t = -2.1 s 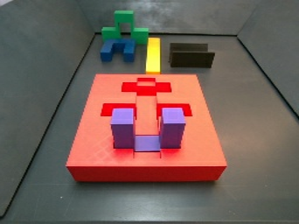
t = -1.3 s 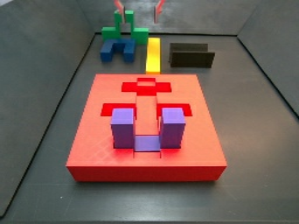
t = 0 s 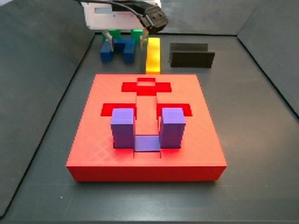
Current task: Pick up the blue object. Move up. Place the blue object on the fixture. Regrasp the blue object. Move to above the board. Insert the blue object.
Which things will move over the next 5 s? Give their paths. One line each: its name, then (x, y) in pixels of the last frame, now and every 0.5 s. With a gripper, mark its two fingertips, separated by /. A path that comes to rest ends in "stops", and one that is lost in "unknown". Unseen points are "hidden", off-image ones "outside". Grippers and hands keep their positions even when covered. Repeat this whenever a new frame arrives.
blue U-shaped block: (118, 50) (118, 50) (116, 50) (116, 50) (116, 50) (116, 50) (114, 50) (114, 49) (114, 49) (114, 49) (120, 41)
gripper: (141, 50)/(114, 50) (139, 56)/(113, 56) (137, 57)/(111, 57) (137, 57)/(111, 57) (137, 57)/(111, 57) (137, 58)/(111, 57) (132, 58)/(116, 57) (130, 57)/(118, 57) (130, 58)/(118, 58) (131, 58)/(119, 57) (130, 42)/(117, 42)

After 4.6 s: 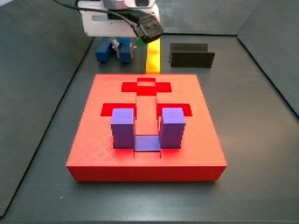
blue U-shaped block: (114, 49) (121, 39) (128, 29) (135, 18) (148, 15) (159, 18) (169, 24) (179, 29) (187, 33) (193, 35) (193, 40)
gripper: (131, 57)/(119, 57) (130, 42)/(117, 42) (142, 32)/(128, 32) (156, 22)/(142, 21) (170, 15)/(155, 15) (181, 15)/(166, 15) (193, 17)/(177, 18) (201, 27)/(186, 27) (209, 28)/(195, 28) (217, 30)/(202, 31) (214, 36)/(200, 37)

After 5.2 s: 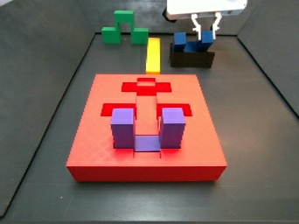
gripper: (213, 40)/(199, 41) (217, 41)/(203, 43) (216, 43)/(202, 44) (231, 34)/(199, 36) (234, 29)/(203, 30) (233, 32)/(203, 31) (229, 34)/(200, 32) (230, 36)/(200, 34) (229, 38)/(198, 37) (225, 40)/(195, 40) (226, 43)/(197, 41)

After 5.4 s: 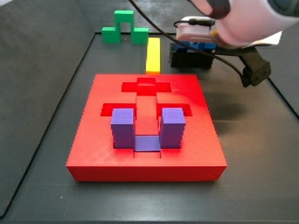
blue U-shaped block: (194, 48) (194, 48) (194, 48) (193, 48) (192, 48) (191, 47) (194, 28) (199, 0) hidden hidden hidden
gripper: (225, 44)/(196, 42) (224, 45)/(195, 43) (224, 46)/(195, 44) (215, 44)/(202, 43) (212, 44)/(199, 43) (212, 44)/(199, 43) (217, 26)/(203, 25) outside outside outside outside

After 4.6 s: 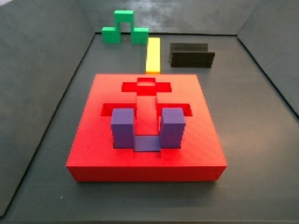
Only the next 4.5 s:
blue U-shaped block: hidden hidden (143, 4) (147, 15) (153, 35) (159, 54) (157, 61) (152, 65) (147, 66) (145, 67)
gripper: outside outside outside (184, 11)/(162, 10) (186, 47)/(166, 46) (190, 48)/(170, 47) (184, 47)/(164, 46) (180, 55)/(161, 55) (173, 56)/(154, 57) (173, 55)/(153, 56)

